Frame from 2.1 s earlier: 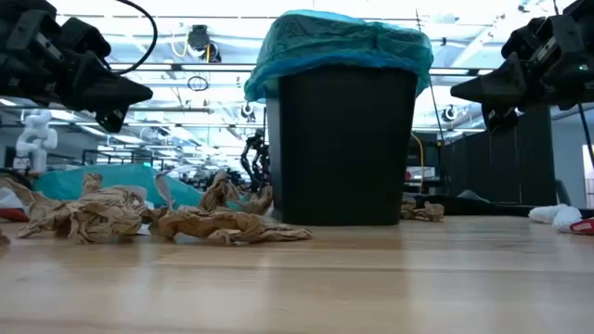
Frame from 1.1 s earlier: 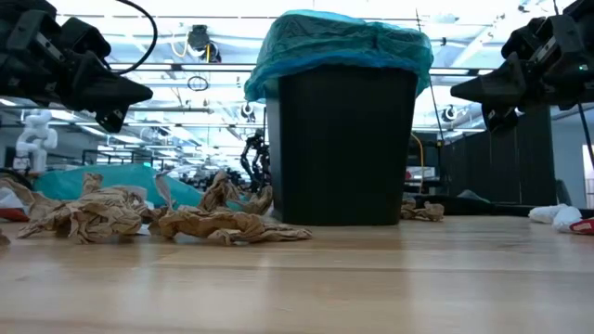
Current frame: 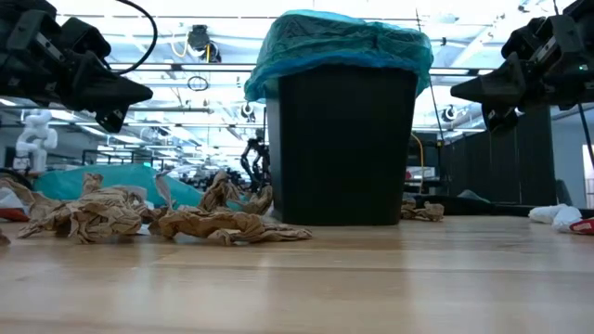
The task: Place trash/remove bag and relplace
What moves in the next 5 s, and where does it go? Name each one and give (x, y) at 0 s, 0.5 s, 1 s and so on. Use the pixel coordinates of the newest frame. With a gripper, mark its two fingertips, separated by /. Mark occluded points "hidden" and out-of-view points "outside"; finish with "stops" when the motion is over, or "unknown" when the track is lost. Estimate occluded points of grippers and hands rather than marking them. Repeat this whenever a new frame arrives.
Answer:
robot's right gripper: (449, 94)/(449, 94) (449, 94)/(449, 94) (448, 88)/(448, 88) (447, 68)/(447, 68) (434, 37)/(434, 37) (434, 28)/(434, 28) (457, 44)/(457, 44) (540, 63)/(540, 63) outside outside/(587, 116) outside

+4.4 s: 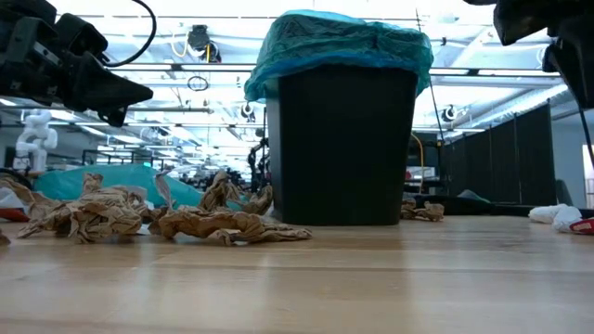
black bin with teal liner: (340, 119) (340, 119) (340, 119) (340, 119) (340, 119) (340, 119) (329, 119) (318, 119) stops
red and white wrapper: (577, 222) (577, 222) (582, 217) (587, 210) (578, 133) (534, 40) (432, 19) (366, 17) hidden hidden hidden
robot's left gripper: (149, 96)/(149, 96) (149, 96)/(149, 96) (149, 96)/(149, 96) (149, 96)/(149, 96) (153, 88)/(153, 88) (155, 70)/(155, 70) (145, 68)/(145, 68) (151, 65)/(151, 65) (151, 61)/(151, 61) (148, 64)/(148, 64) (149, 67)/(149, 67)
robot's right gripper: outside/(589, 107) outside outside outside outside (555, 22)/(555, 22) (415, 41)/(415, 41) (344, 8)/(344, 8) (320, 57)/(321, 59) (316, 49)/(325, 62) (387, 24)/(397, 34)

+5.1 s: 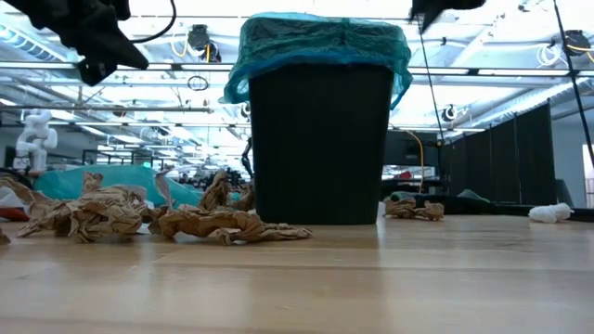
white crumpled tissue: (550, 213) (550, 213) (550, 213) (550, 213) (550, 213) (550, 213) (556, 216) (500, 180) hidden (356, 16) hidden
robot's left gripper: (149, 69)/(149, 69) (144, 68)/(144, 68) (154, 52)/(154, 52) (162, 42)/(162, 42) (162, 42)/(162, 42) (167, 49)/(167, 49) stops
robot's right gripper: (417, 27)/(427, 35) (482, 76)/(495, 82) (541, 153)/(560, 156) (527, 154)/(545, 157) (551, 167)/(548, 170) (539, 196)/(545, 195) (562, 228)/(576, 225) (497, 178)/(497, 178) (404, 70)/(405, 70) (360, 19)/(360, 20) (321, 45)/(324, 54)

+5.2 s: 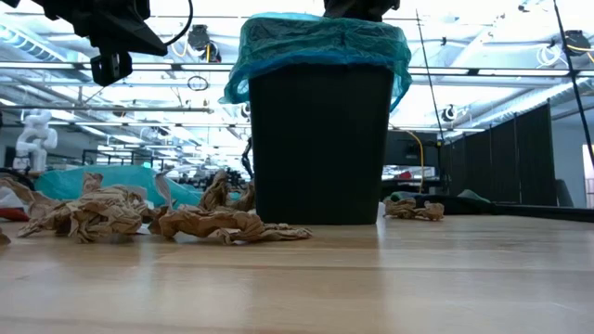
black bin with teal liner: (318, 119) (318, 119) (318, 119) (318, 119) (318, 119) (318, 119) (308, 119) (301, 119) stops
small brown paper wad: (414, 210) (414, 210) (414, 210) (414, 210) (414, 210) (414, 210) (414, 210) (409, 164) (401, 88) (394, 12) hidden
robot's right gripper: (315, 39)/(321, 55) (342, 26)/(346, 37) (420, 26)/(420, 27) (454, 91)/(455, 91) (436, 146)/(448, 156) (420, 172)/(434, 178) (412, 205)/(422, 207) (425, 220)/(426, 221) (459, 136)/(459, 136) (397, 15)/(397, 15) (327, 21)/(327, 22)

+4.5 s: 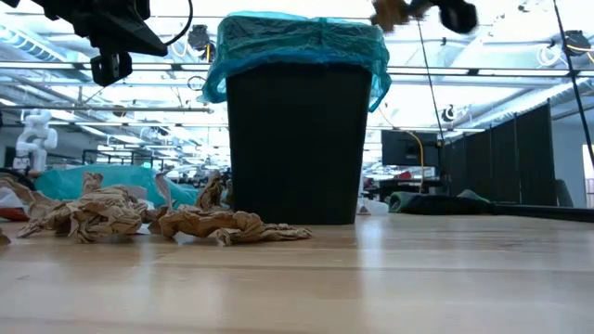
black bin with teal liner: (297, 119) (297, 119) (297, 119) (297, 119) (302, 119) (306, 119) (311, 119) stops
large crumpled brown paper: (93, 217) (93, 217) (93, 217) (93, 217) (93, 217) (93, 217) (93, 217) (93, 217) (97, 220) (102, 224) (84, 85)
long twisted brown paper: (228, 226) (228, 226) (228, 226) (228, 226) (228, 226) (228, 226) (228, 226) (228, 226) (235, 226) (242, 226) (242, 226)
robot's left gripper: (166, 52)/(166, 52) (166, 52)/(166, 52) (164, 51)/(164, 51) (163, 59)/(163, 59) (156, 2)/(156, 2) (118, 6)/(118, 6) (134, 65)/(138, 40) (126, 166)/(132, 153) (104, 201)/(108, 196) (104, 258)/(105, 256) (61, 64)/(61, 64)
robot's right gripper: (397, 15)/(397, 15) (327, 21)/(327, 22) (296, 10)/(301, 26) (349, 11)/(349, 13) (420, 39)/(420, 39) (475, 52)/(475, 52) (491, 30)/(491, 30) (494, 25)/(494, 25) stops

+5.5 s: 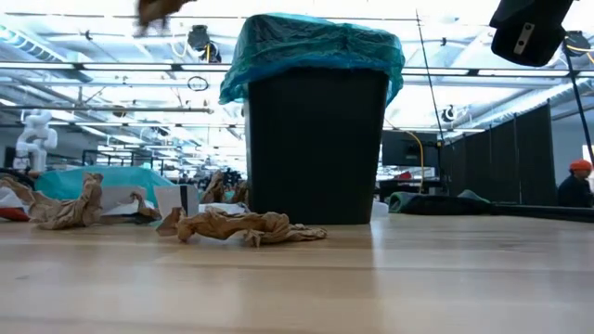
large crumpled brown paper: (160, 3) (225, 9) (290, 14) (332, 25) hidden hidden hidden hidden hidden hidden hidden
robot's left gripper: outside outside (292, 5)/(292, 5) (326, 27)/(327, 25) (323, 41)/(324, 40) (320, 48)/(328, 37) (268, 32)/(277, 17) (167, 27)/(174, 17) (69, 109)/(85, 105) (41, 165)/(61, 164) (45, 218)/(65, 220)
robot's right gripper: (493, 26)/(493, 26) (519, 72)/(519, 72) (511, 77)/(511, 77) (507, 70)/(507, 70) (501, 61)/(501, 61) (501, 61)/(501, 61) (501, 62)/(501, 62) (501, 62)/(501, 62) (500, 58)/(500, 58) (496, 52)/(496, 52) (496, 51)/(496, 51)

